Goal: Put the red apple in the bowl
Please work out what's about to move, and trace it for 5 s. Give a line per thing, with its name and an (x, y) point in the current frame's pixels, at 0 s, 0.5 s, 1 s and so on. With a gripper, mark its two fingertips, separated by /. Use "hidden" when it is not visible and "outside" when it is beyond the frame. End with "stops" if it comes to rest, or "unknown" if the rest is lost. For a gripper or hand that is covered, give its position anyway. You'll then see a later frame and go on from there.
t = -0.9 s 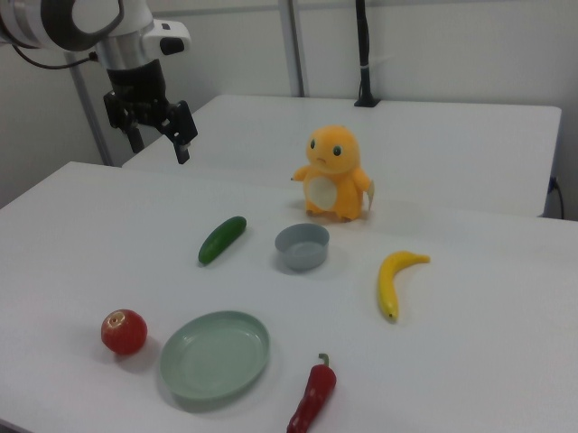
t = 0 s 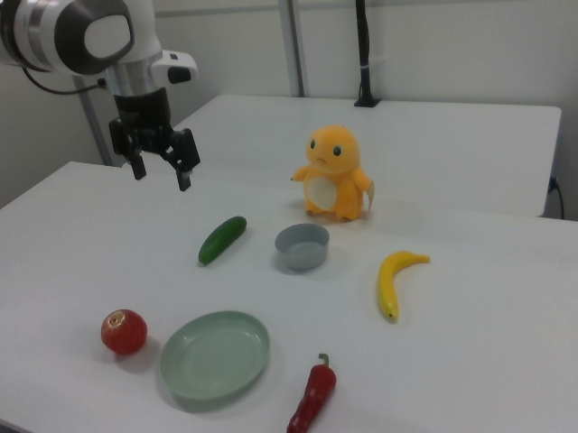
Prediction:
red apple: (124, 332) (124, 332) (124, 332) (124, 332) (122, 332) (117, 331) (116, 332) (133, 293) (155, 242) (182, 205) (223, 212)
gripper: (185, 189)/(144, 179) (192, 216)/(147, 210) (157, 245)/(110, 242) (133, 296)/(86, 295) (133, 330)/(88, 330) (138, 332)/(93, 333) (137, 335)/(98, 337) (139, 322)/(101, 323) (149, 249)/(111, 249) (211, 209)/(176, 203) (265, 206)/(233, 200)

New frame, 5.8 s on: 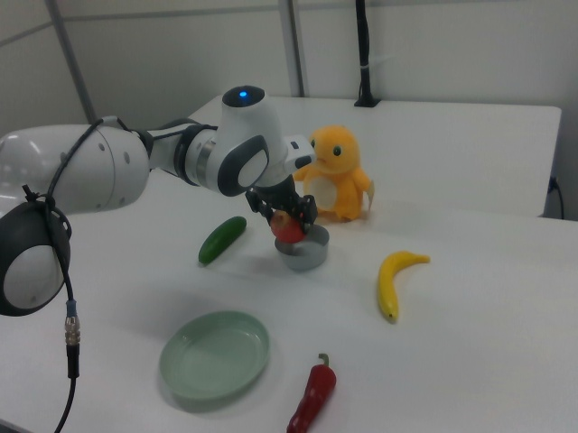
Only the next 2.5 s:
red apple: (289, 225) (295, 231) (301, 238) stops
gripper: (306, 233)/(276, 227) (315, 243)/(285, 236) (320, 238)/(283, 231) (311, 203)/(272, 197) (237, 161)/(196, 153) (145, 183)/(104, 174)

